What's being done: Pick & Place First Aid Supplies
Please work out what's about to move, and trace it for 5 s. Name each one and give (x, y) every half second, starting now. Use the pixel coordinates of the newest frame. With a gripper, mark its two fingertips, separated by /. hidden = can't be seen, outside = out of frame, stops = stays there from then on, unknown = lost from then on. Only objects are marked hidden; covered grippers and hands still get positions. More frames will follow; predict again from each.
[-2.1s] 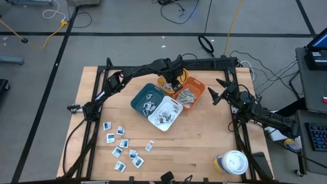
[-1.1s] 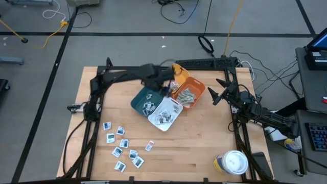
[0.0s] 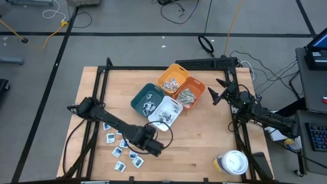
robot's left gripper: (144, 141)/(152, 146) (147, 145)/(154, 150) (148, 147)/(151, 150) (147, 147)/(147, 147) (144, 141)/(144, 141) (144, 127)/(144, 127) (147, 98)/(147, 98) (155, 84)/(155, 84) (168, 82)/(168, 82) (168, 81)/(169, 83) (169, 76)/(175, 83)

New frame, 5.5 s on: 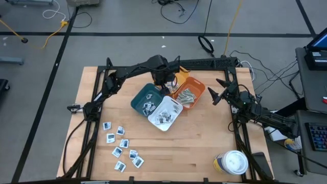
robot's left gripper: (158, 85)/(162, 94) (159, 102)/(158, 114) (145, 131)/(141, 144) (138, 142)/(134, 156) (141, 151)/(137, 164) (144, 152)/(141, 161) (143, 160)/(143, 160) (142, 145)/(142, 145) (142, 129)/(142, 129) (154, 106)/(154, 106) (165, 109)/(165, 110)

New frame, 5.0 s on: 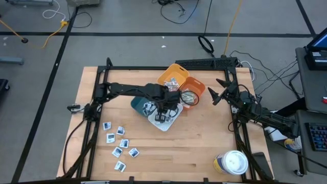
robot's left gripper: (165, 109)/(165, 110) (165, 106)/(164, 115) (160, 103)/(164, 112) (146, 107)/(152, 116) (126, 116)/(130, 126) (113, 124)/(117, 133) (110, 132)/(113, 141) (111, 135)/(114, 144) (112, 139)/(112, 141) (110, 137)/(111, 138) (113, 133)/(113, 134)

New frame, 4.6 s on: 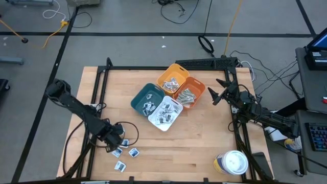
robot's left gripper: (111, 137)/(111, 138) (116, 132)/(116, 132) (144, 119)/(144, 119) (158, 112)/(158, 112) (165, 116)/(165, 117) (164, 113)/(167, 120) (160, 110)/(166, 118) (149, 123)/(156, 131) (131, 145)/(135, 156) (117, 159)/(120, 170) (116, 162)/(119, 174)

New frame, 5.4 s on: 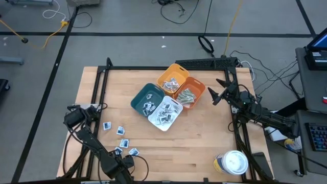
robot's left gripper: (119, 164)/(122, 175) (120, 169)/(120, 170) (118, 169)/(118, 169) (114, 162)/(114, 162) (138, 135)/(138, 135) (159, 117)/(159, 117) (162, 114)/(162, 114) (163, 112)/(166, 117) (159, 109)/(164, 117) (151, 111)/(156, 119) (125, 120)/(130, 127)

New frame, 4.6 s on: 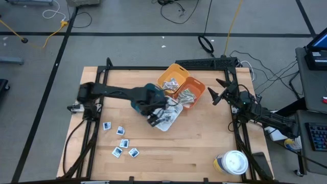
small blue and white packet: (121, 131) (121, 131) (121, 131) hidden hidden hidden hidden hidden hidden hidden (149, 101)
robot's left gripper: (147, 113)/(151, 120) (121, 121)/(127, 127) (117, 126)/(123, 133) (120, 127)/(126, 133) (121, 129)/(123, 131) (119, 130)/(119, 130) (119, 121)/(119, 121) (138, 105)/(138, 105) (145, 97)/(145, 97) (150, 98)/(150, 99) (146, 97)/(151, 101)

